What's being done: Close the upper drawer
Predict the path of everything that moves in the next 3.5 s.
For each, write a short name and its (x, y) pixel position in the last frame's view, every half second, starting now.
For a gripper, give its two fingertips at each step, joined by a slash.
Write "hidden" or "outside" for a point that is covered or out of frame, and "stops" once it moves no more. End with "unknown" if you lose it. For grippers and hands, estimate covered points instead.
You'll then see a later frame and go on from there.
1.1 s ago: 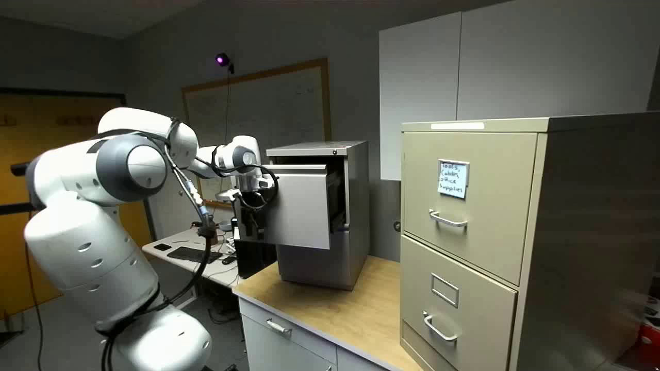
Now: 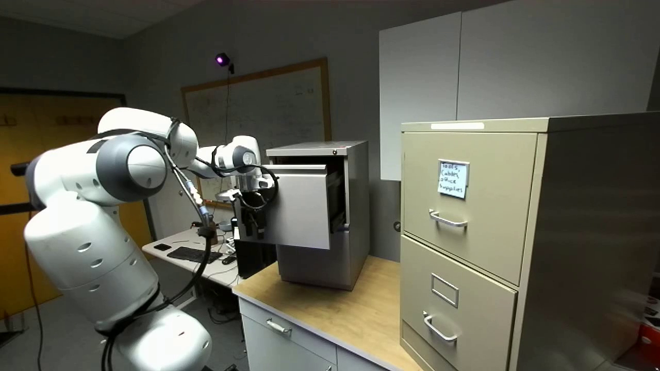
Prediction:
gray metal drawer: (289, 204) (289, 204) (289, 204) (289, 204) (290, 203) (294, 200) (301, 196) (307, 193)
gripper: (261, 239)/(250, 236) (261, 239)/(250, 236) (262, 239)/(253, 236) (267, 227)/(265, 226) (271, 197)/(271, 197) (278, 188)/(278, 188) (289, 180)/(289, 180) (300, 176)/(300, 176)

